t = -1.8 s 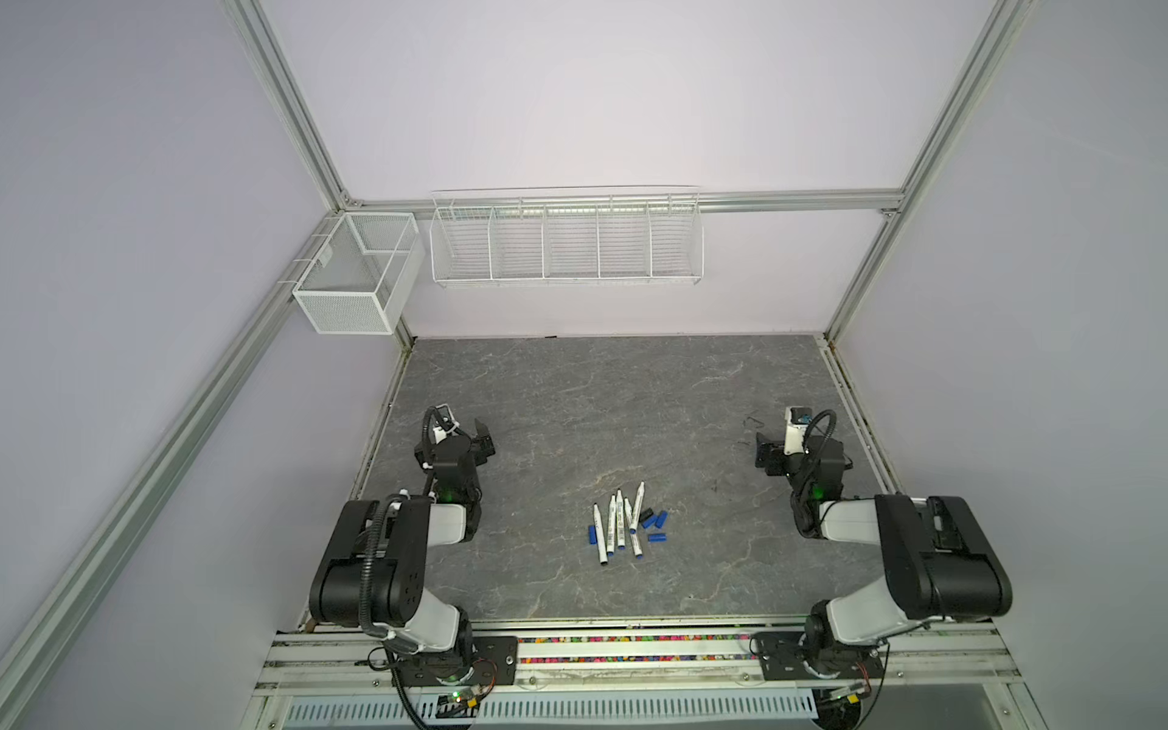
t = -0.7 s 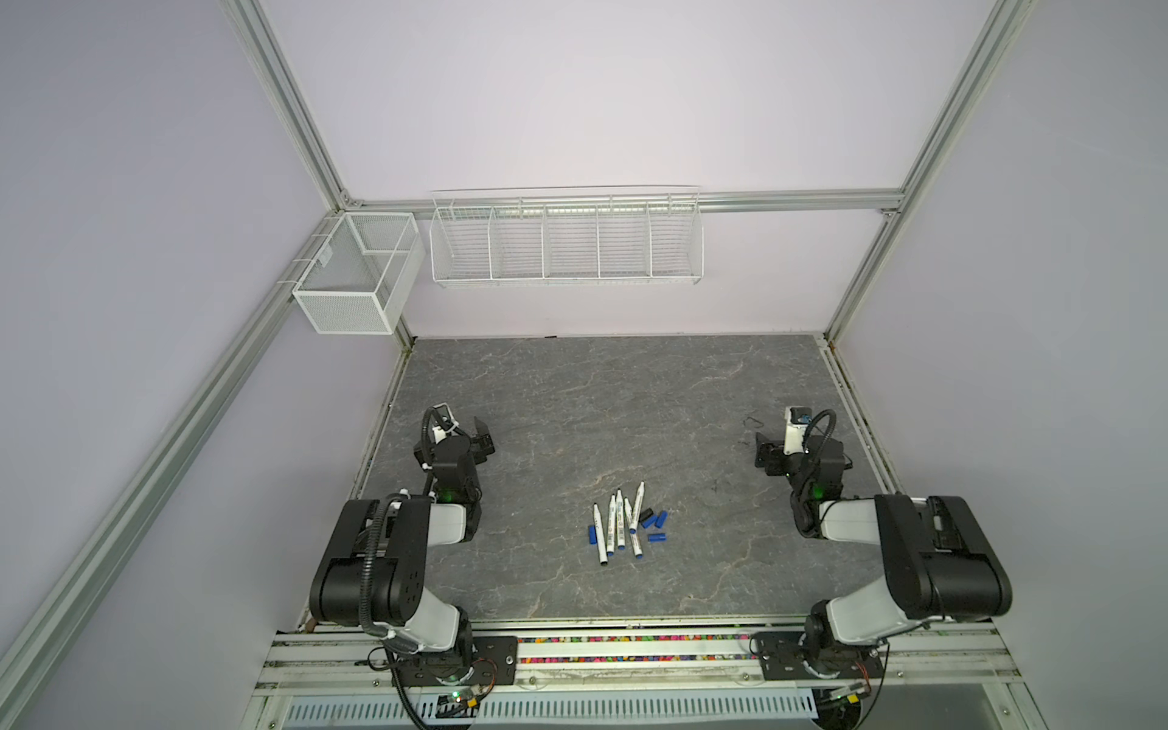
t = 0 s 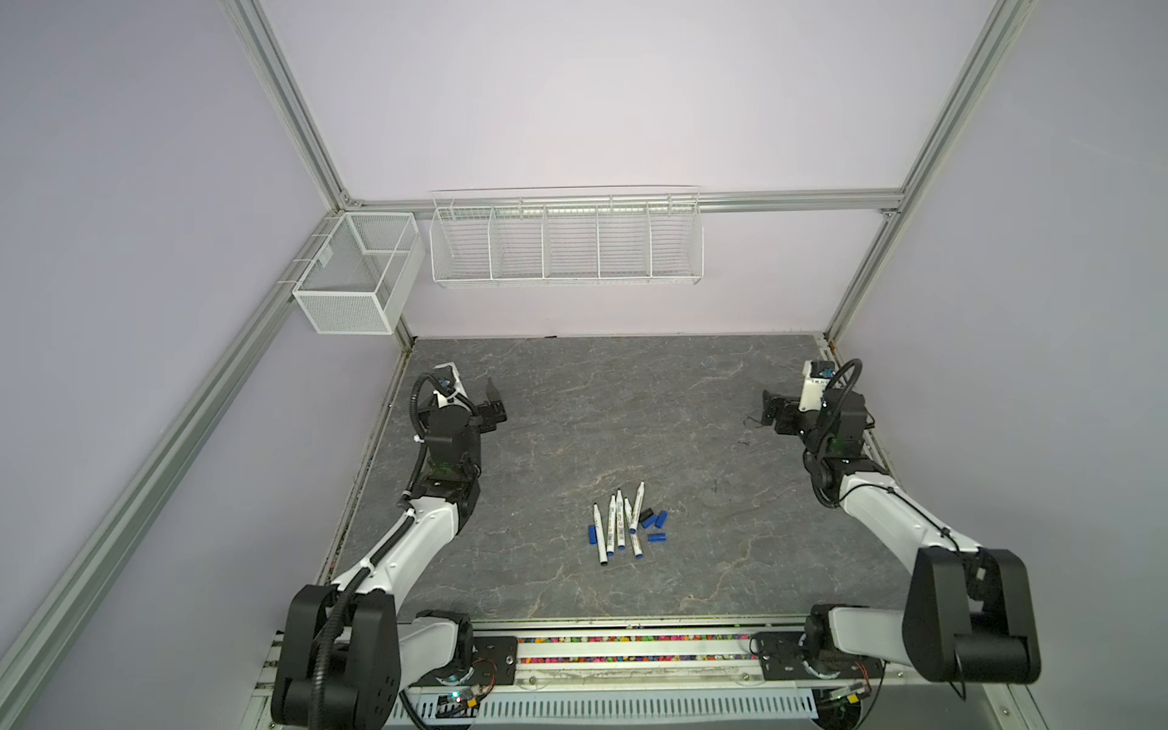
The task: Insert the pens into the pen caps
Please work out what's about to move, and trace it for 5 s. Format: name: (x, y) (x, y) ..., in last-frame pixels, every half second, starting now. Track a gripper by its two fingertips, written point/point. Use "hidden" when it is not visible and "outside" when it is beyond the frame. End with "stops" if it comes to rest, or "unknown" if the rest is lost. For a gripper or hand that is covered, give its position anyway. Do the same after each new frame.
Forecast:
white marker pen: (637, 507) (637, 507) (637, 507) (637, 507) (637, 507) (631, 506) (638, 493) (643, 479) (631, 462) (630, 454) (629, 447)
left gripper: (434, 383)/(491, 380) (626, 478)/(644, 465) (641, 513)/(662, 496) (632, 510)/(654, 504) (630, 509)/(650, 510) (628, 506)/(645, 513) (636, 492)/(649, 498) (642, 474)/(651, 478) (635, 447)/(641, 452) (633, 438)/(639, 444) (631, 430)/(636, 436)
right gripper: (765, 392)/(763, 422) (768, 412)/(763, 438) (777, 416)/(770, 442) (777, 418)/(770, 445) (777, 420)/(770, 447) (777, 420)/(770, 447) (774, 420)/(768, 446) (748, 423)/(749, 448) (646, 437)/(668, 462) (635, 441)/(654, 462) (633, 445)/(645, 459)

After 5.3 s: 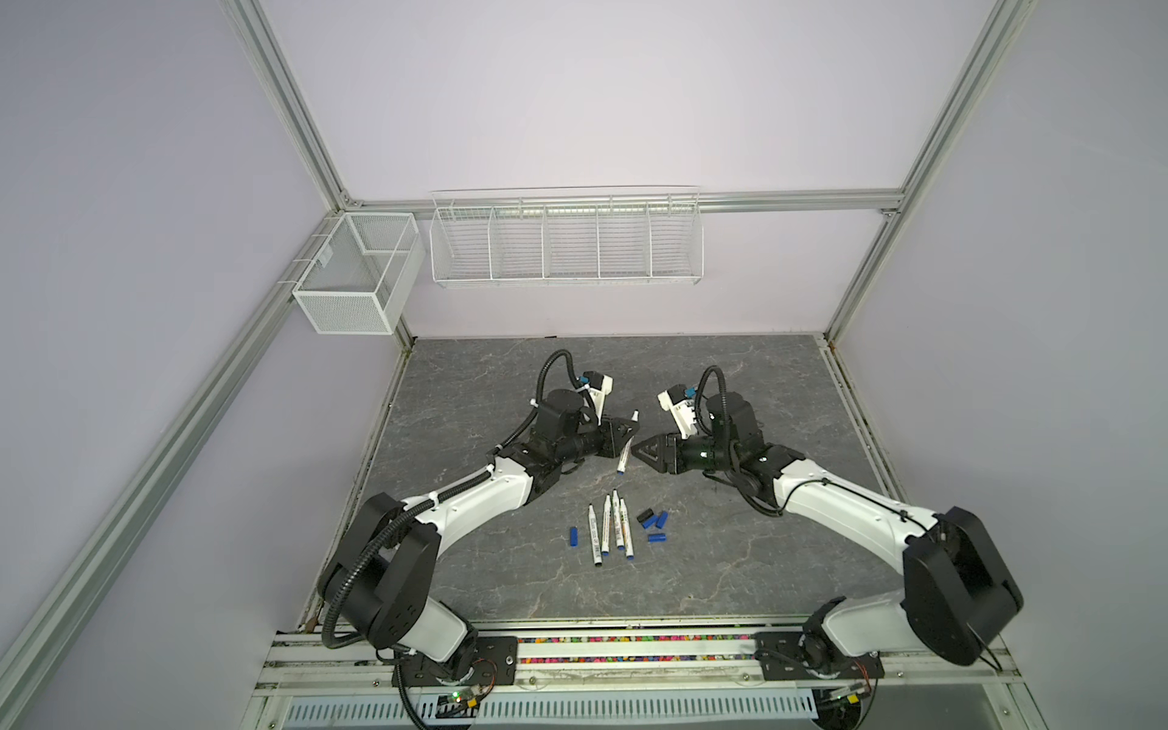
white marker pen: (628, 443) (633, 440) (639, 436) (647, 427) (650, 422) (653, 423) (660, 437) (657, 441) (655, 444) (639, 441) (560, 422)
left gripper: (630, 425)/(635, 431) (634, 423)/(639, 429) (638, 426)/(643, 434) (643, 450)/(648, 460) (647, 451)/(653, 461) (651, 443)/(656, 452) (655, 455)/(660, 462) (655, 457)/(661, 464) (660, 450)/(668, 459) (643, 447)/(651, 453) (563, 436)/(572, 438)
right gripper: (631, 447)/(641, 458) (630, 445)/(635, 454) (630, 440)/(633, 449) (639, 432)/(643, 439) (642, 427)/(646, 435) (645, 424)/(649, 432) (651, 421)/(654, 428) (655, 418)/(659, 426) (656, 420)/(660, 429) (652, 433)/(661, 448) (627, 502)/(645, 518)

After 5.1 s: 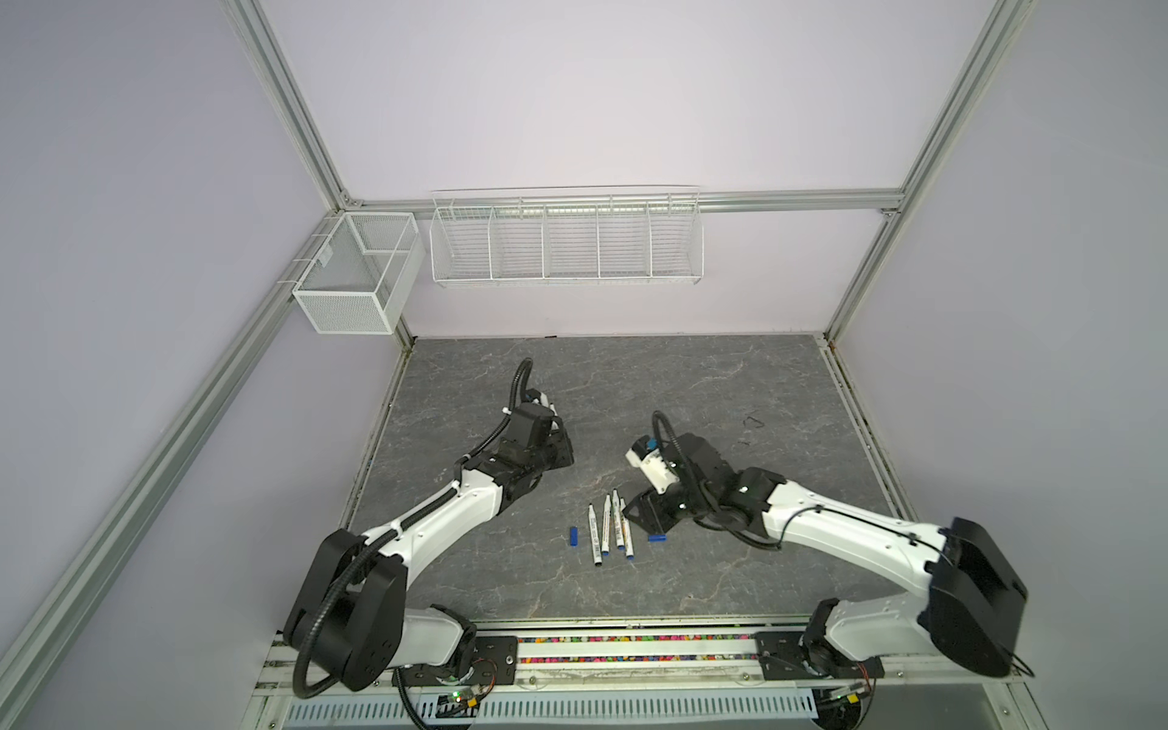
white marker pen: (549, 420) hidden hidden hidden hidden (603, 456) (630, 462) (634, 460) (637, 464) (640, 467) (641, 473)
blue pen cap: (573, 537) hidden hidden hidden hidden (624, 437) (646, 424) (643, 427) (647, 435) (650, 441) (651, 448)
left gripper: (553, 434)/(562, 436) (515, 439)/(522, 442) (505, 442)/(512, 446) (501, 443)/(509, 447) (537, 450)/(545, 455) (602, 464)/(611, 469) (629, 472)/(636, 479) (631, 472)/(640, 478) (634, 475)/(643, 481) stops
right gripper: (624, 511)/(642, 527) (570, 536)/(590, 549) (561, 539)/(580, 549) (561, 538)/(576, 545) (582, 496)/(592, 503) (620, 428)/(625, 437) (643, 413)/(649, 422) (641, 416)/(646, 425) (644, 423)/(650, 432) (648, 428)/(653, 437) (651, 436)/(655, 445)

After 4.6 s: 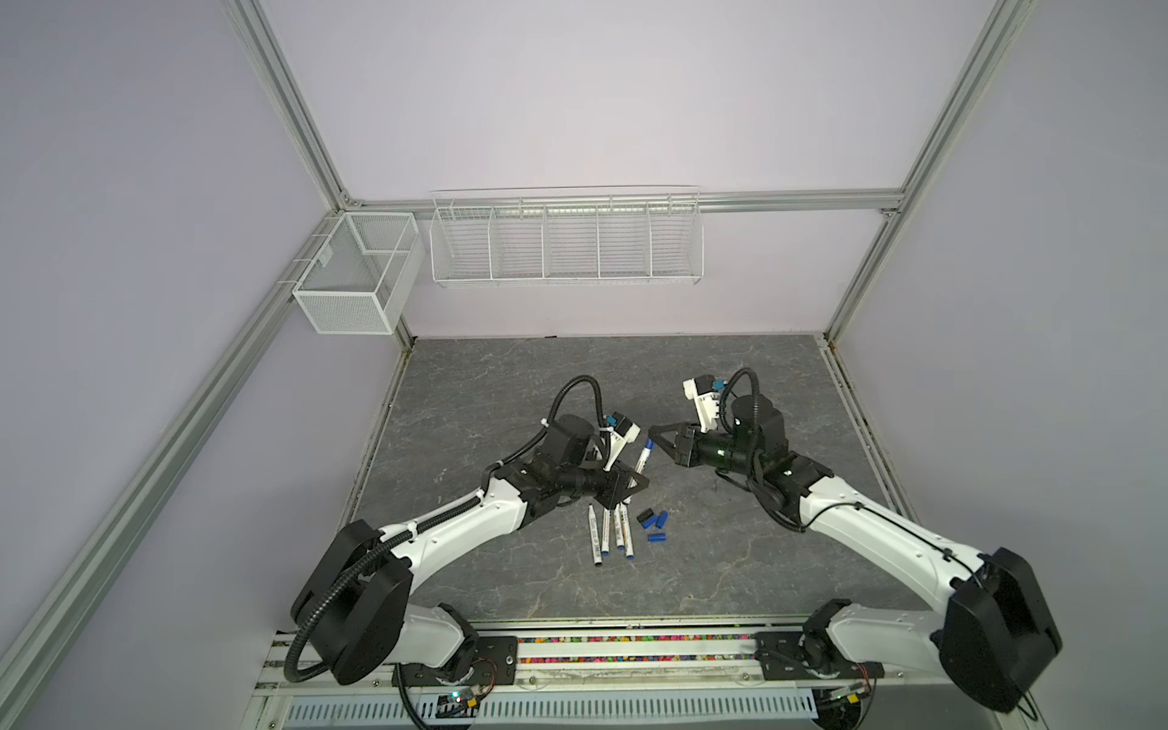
white marker pen: (641, 467) (641, 474) (641, 480) (639, 482) (637, 485) (634, 488) (633, 491) (638, 492) stops
blue pen cap: (650, 442) (652, 451) (652, 460) (650, 462) (648, 465) (649, 470) (653, 474) (658, 478) (662, 480) stops
left gripper: (637, 476)/(646, 484) (639, 484)/(646, 491) (637, 493)/(644, 502) (634, 494)/(643, 503) (632, 496)/(641, 504) (627, 497)/(636, 505) (624, 498)/(633, 507) (629, 500)/(638, 509) stops
right gripper: (648, 429)/(653, 438) (652, 438)/(655, 447) (653, 449)/(657, 456) (653, 452)/(656, 460) (652, 456)/(655, 463) (653, 461)/(656, 469) (657, 467)/(661, 476) (662, 469)/(665, 478) (664, 472)/(668, 480) stops

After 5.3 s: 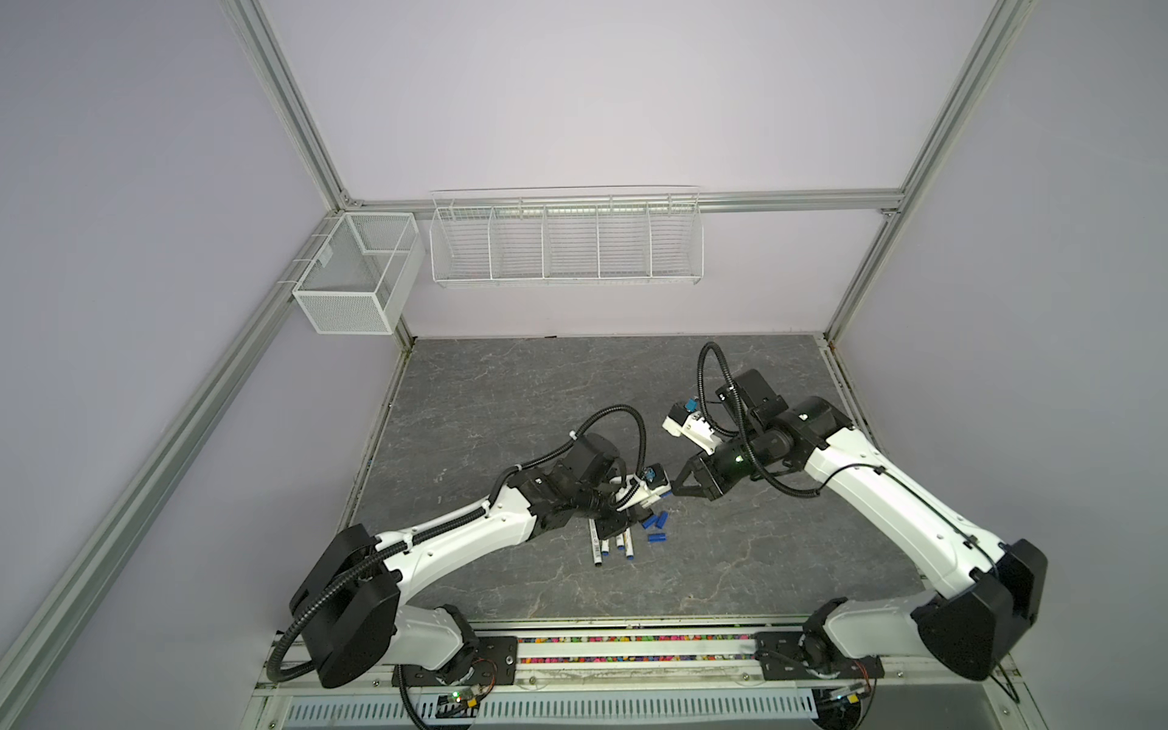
white marker pen: (646, 502) (645, 502) (643, 501) (642, 495) (641, 485) (657, 473) (655, 458) (670, 452) (687, 448) stops
blue pen cap: (666, 489) (665, 488) (662, 487) (657, 480) (652, 467) (662, 451) (659, 436) (675, 429) hidden hidden (685, 424)
left gripper: (635, 507)/(642, 516) (634, 507)/(641, 516) (633, 507)/(641, 516) (635, 502)/(642, 511) (637, 493)/(646, 500) (657, 478)/(666, 484) (655, 471)/(664, 478) (657, 470)/(667, 478) (615, 488)/(631, 489) (585, 525)/(604, 515) (583, 539)/(600, 538)
right gripper: (672, 485)/(675, 493) (670, 484)/(674, 491) (667, 484)/(671, 492) (659, 477)/(662, 486) (648, 465)/(652, 474) (657, 431)/(664, 442) (648, 456)/(653, 465) (665, 442)/(671, 451) (686, 434)/(695, 441) stops

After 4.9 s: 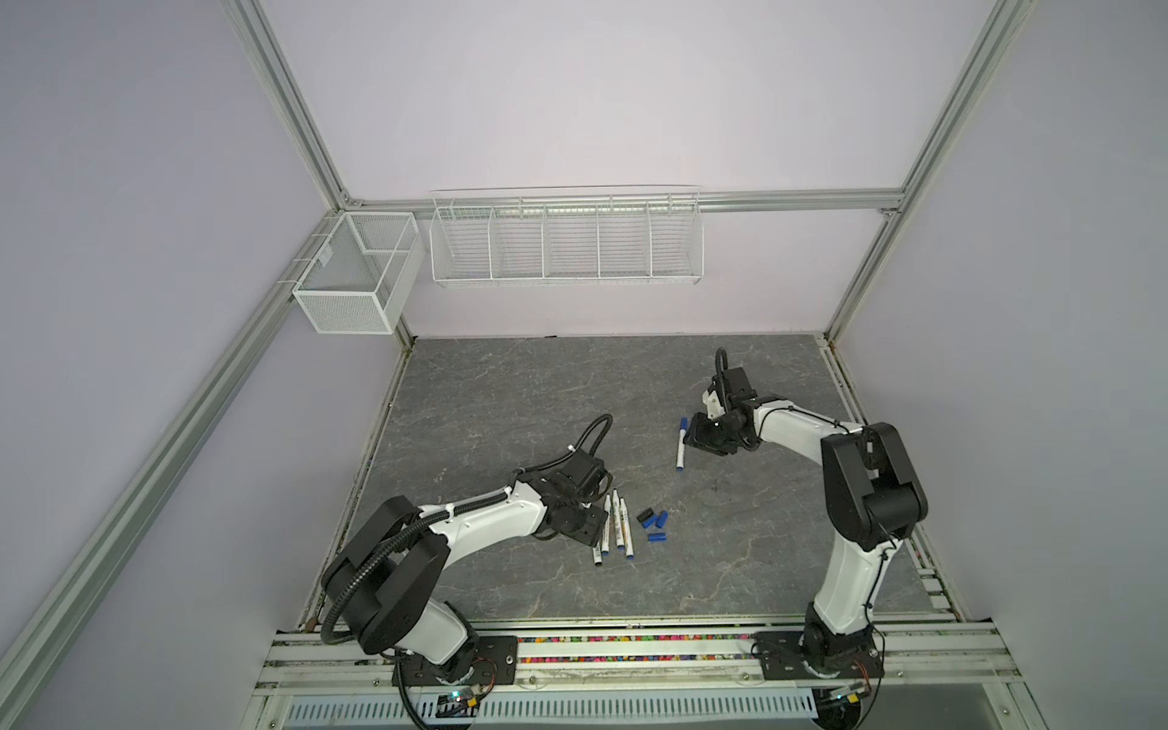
white marker pen with black end: (595, 535) (586, 538) (573, 533) (620, 474) (619, 477) (623, 471) (623, 462) (615, 455) (607, 448) stops
left gripper: (584, 538)/(602, 537) (580, 542)/(591, 544) (569, 529)/(580, 533) (619, 467)/(626, 471) (620, 463)/(628, 468) (621, 468)/(629, 473) (619, 474)/(628, 479) (611, 469)/(620, 473) (603, 463)/(612, 467) stops
right gripper: (684, 434)/(694, 445) (695, 433)/(701, 445) (697, 429)/(706, 443) (630, 447)/(639, 460) (619, 447)/(628, 457) (620, 439)/(627, 449) (628, 440)/(637, 452) (629, 459)/(640, 472) (631, 478)/(644, 493) (632, 506)/(647, 518) (635, 516)/(650, 525)

